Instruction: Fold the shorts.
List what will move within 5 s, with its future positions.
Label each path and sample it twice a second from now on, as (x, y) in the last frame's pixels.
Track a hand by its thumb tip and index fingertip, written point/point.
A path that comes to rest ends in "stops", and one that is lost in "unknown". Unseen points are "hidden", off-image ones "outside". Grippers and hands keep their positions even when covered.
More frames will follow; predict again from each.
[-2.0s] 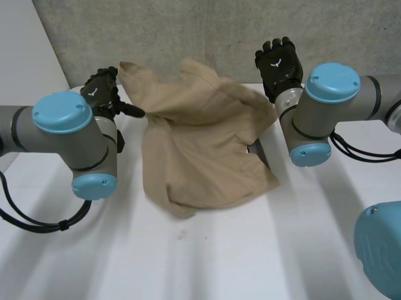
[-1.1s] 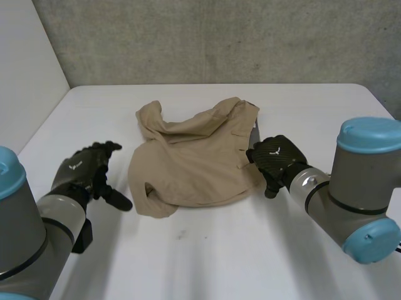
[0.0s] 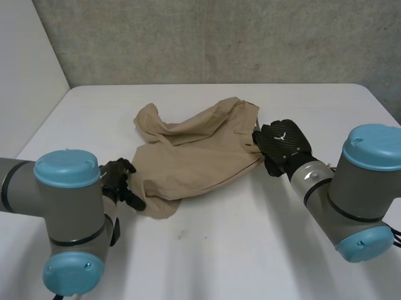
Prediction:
tan shorts: (196, 156) (202, 159) (205, 162) (206, 162) (193, 137) (201, 167) (200, 104) (209, 127) (222, 189) (220, 204) (216, 208)
left robot hand: (143, 207)/(135, 170) (154, 217)/(148, 174) (149, 236)/(143, 189) (152, 229)/(147, 195) (120, 124)/(124, 105) (130, 137)/(137, 118) (121, 75)/(125, 53) (142, 151)/(150, 129) (153, 246)/(167, 221) (135, 218)/(153, 171) (147, 190)/(161, 149)
right robot hand: (266, 159)/(256, 141) (274, 153)/(263, 132) (280, 150)/(270, 128) (278, 154)/(268, 134) (301, 130)/(290, 114) (297, 139)/(285, 120) (310, 80)/(302, 60) (308, 128)/(298, 106) (322, 205)/(304, 180) (328, 222)/(308, 198) (319, 226)/(300, 203)

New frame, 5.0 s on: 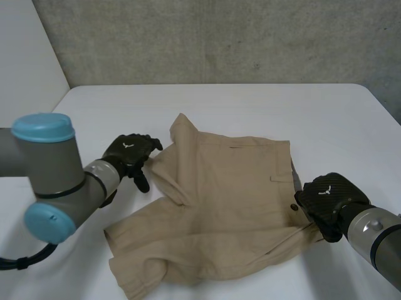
tan shorts: (216, 208) (213, 206) (210, 208) (211, 204) (212, 204) (213, 205) (213, 206) (210, 183) (211, 181) (226, 184) (245, 187)
left robot hand: (147, 190)/(161, 149) (127, 176)/(132, 163) (122, 186)/(137, 145) (133, 252)/(145, 203) (140, 239)/(153, 197) (147, 206)/(160, 174) (154, 174)/(168, 152) (169, 137)/(180, 116) (149, 136)/(163, 89) (143, 160)/(156, 104) (142, 189)/(153, 130)
right robot hand: (319, 226)/(300, 203) (316, 226)/(298, 204) (311, 217)/(292, 194) (300, 193)/(285, 170) (300, 187)/(285, 166) (303, 186)/(287, 167) (305, 185)/(289, 167) (284, 154)/(274, 129) (296, 157)/(286, 115) (320, 170)/(311, 133) (345, 185)/(338, 158)

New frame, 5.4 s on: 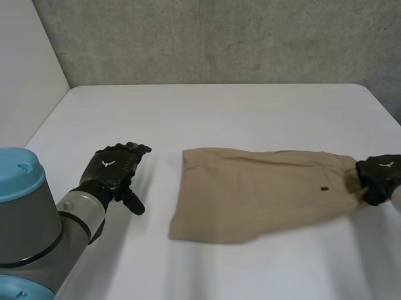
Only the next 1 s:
tan shorts: (260, 190) (237, 184) (224, 201)
left robot hand: (142, 212)/(150, 150) (141, 210)/(149, 147) (164, 178)/(174, 112)
right robot hand: (366, 196)/(360, 178) (216, 180)/(199, 164) (237, 179)/(211, 121)

